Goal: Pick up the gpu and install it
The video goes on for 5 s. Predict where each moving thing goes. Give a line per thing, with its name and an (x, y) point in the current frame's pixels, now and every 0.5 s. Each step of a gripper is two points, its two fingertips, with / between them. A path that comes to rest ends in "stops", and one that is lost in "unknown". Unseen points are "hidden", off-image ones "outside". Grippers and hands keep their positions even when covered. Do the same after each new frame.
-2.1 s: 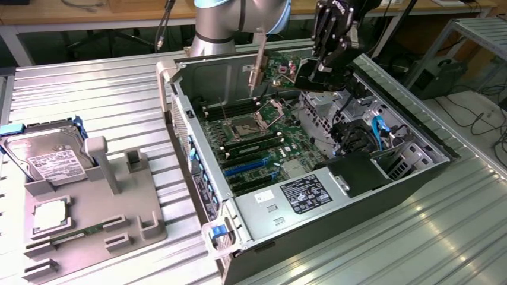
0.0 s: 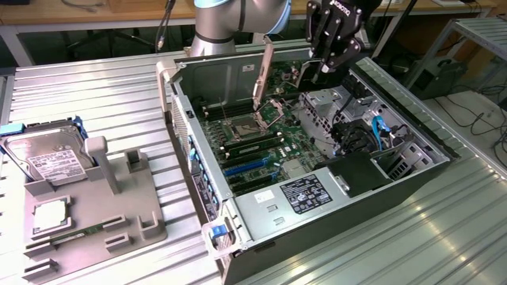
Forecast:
graphics card: (305, 74) (306, 75) (307, 77) (309, 78) (307, 80) (303, 82) (303, 83) (302, 84) stops
gripper: (312, 74)/(318, 81) (312, 75)/(318, 81) (312, 75)/(319, 81) (312, 75)/(319, 82) (311, 78)/(318, 84) (310, 80)/(316, 87) (310, 81)/(316, 88) (309, 82)/(315, 89) (309, 83)/(315, 89) stops

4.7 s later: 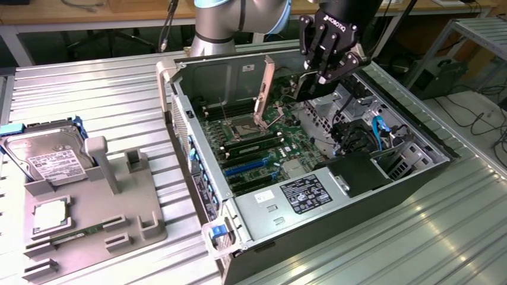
graphics card: (301, 86) (300, 89) (300, 91) (299, 93) (298, 95) (298, 96) stops
gripper: (308, 85)/(314, 92) (307, 87)/(314, 93) (307, 88)/(313, 95) (305, 90)/(312, 97) (305, 92)/(311, 98) (304, 93)/(310, 99) (304, 94)/(310, 100) stops

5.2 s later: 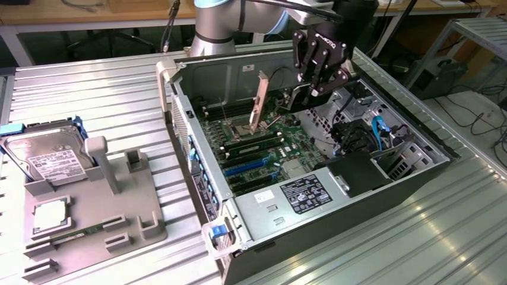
graphics card: (295, 99) (294, 100) (294, 100) (294, 101) (293, 102) (292, 104) (291, 105) (290, 106) (290, 107) stops
gripper: (302, 96)/(308, 103) (301, 97)/(307, 103) (301, 98)/(307, 104) (301, 98)/(307, 104) (301, 99)/(306, 105) (300, 101)/(305, 107) (299, 102)/(305, 108) (298, 103)/(304, 109) stops

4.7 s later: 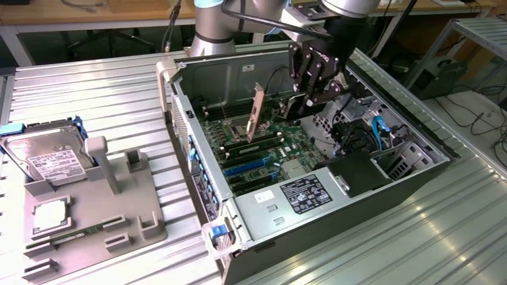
graphics card: (289, 109) (288, 111) (287, 113) (285, 115) (283, 118) (281, 122) (277, 124) (273, 127) (269, 130) (266, 133) (263, 136)
gripper: (297, 106)/(303, 112) (297, 106)/(302, 113) (295, 109)/(301, 116) (295, 112)/(300, 118) (294, 115)/(298, 121) (293, 119)/(298, 125) (287, 123)/(292, 129) (284, 123)/(288, 130) (279, 126)/(284, 133) (276, 128)/(280, 135) (274, 131)/(278, 137)

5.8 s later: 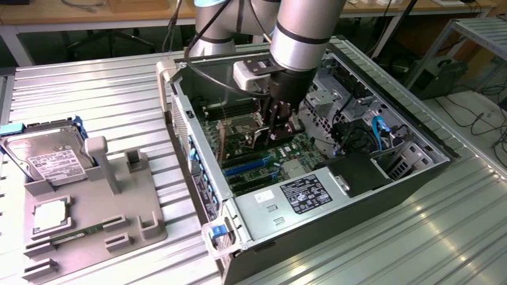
graphics card: (257, 141) (255, 144) (253, 146) (252, 148) (251, 149) (249, 152) (248, 153) (246, 155) (245, 156) stops
gripper: (266, 137)/(270, 143) (265, 140)/(269, 146) (262, 143)/(266, 149) (262, 144)/(266, 151) (261, 146)/(265, 152) (259, 147)/(263, 154) (257, 149)/(261, 155) (255, 150)/(259, 156) (254, 151)/(258, 158) stops

